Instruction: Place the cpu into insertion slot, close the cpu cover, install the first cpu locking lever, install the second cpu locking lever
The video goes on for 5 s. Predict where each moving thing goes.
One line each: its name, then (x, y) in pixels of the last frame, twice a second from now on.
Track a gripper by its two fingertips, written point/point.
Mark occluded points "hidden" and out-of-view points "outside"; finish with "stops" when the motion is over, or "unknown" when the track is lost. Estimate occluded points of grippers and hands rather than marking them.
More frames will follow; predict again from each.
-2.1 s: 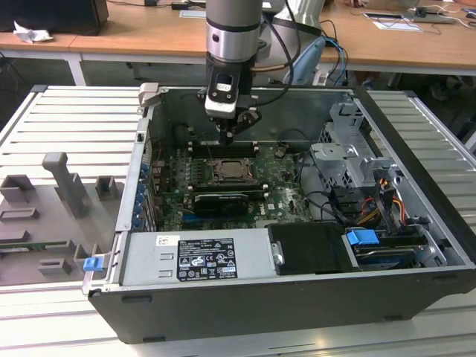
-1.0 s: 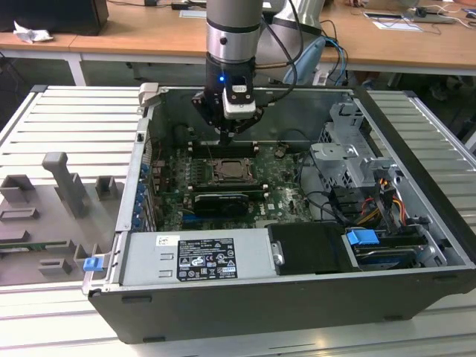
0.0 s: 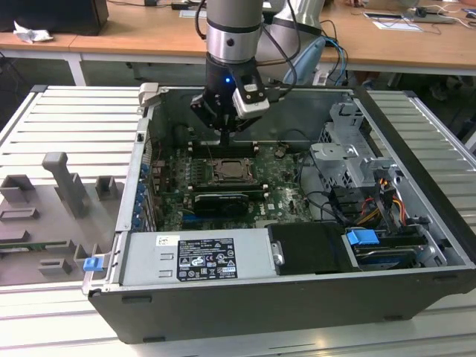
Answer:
gripper: (225, 156)/(225, 155) (225, 156)/(224, 156) (217, 156)/(217, 156) (205, 160)/(204, 160) (199, 159)/(199, 159) (198, 159)/(198, 159) (197, 158)/(197, 158) (197, 156)/(196, 156) (197, 155)/(196, 155) (203, 155)/(203, 155) (199, 155)/(198, 155)

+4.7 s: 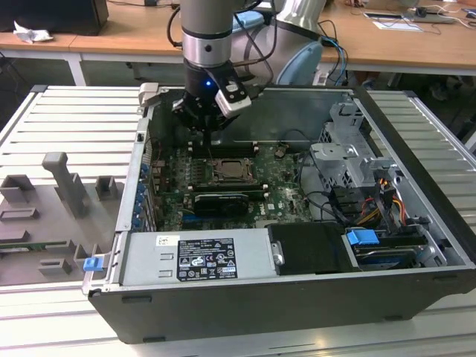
first metal CPU locking lever: (210, 152) (210, 152) (210, 152) (219, 152) (228, 152) stops
gripper: (206, 155)/(206, 155) (198, 154)/(198, 154) (199, 151)/(198, 151) (207, 151)/(207, 151) (217, 152)/(217, 152) (219, 152)/(218, 152) (223, 156)/(223, 156) (226, 157)/(226, 157) stops

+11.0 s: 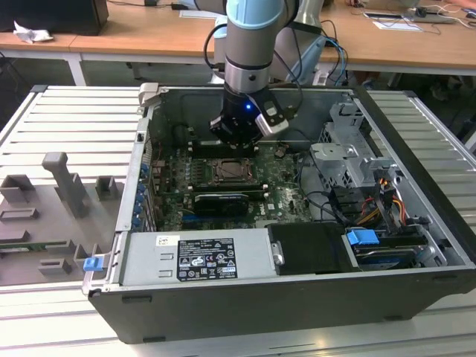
gripper: (239, 165)/(239, 165) (239, 166)/(239, 166) (239, 167)/(239, 167) (240, 159)/(240, 159) (241, 163)/(241, 163) (242, 168)/(242, 168) (243, 173)/(242, 173) (243, 179)/(243, 179) (243, 183)/(243, 183) (238, 187)/(238, 187) (227, 191)/(227, 191)

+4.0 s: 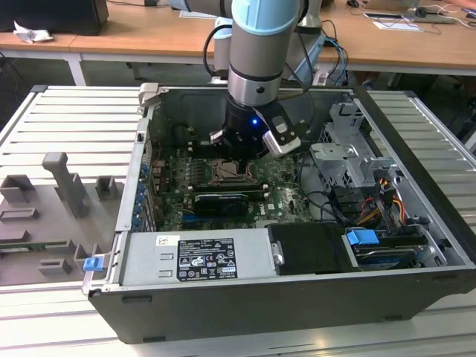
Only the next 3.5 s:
gripper: (243, 183)/(243, 183) (238, 187)/(238, 187) (227, 191)/(227, 191) (221, 191)/(221, 191) (219, 191)/(219, 191) (217, 195)/(216, 195) stops

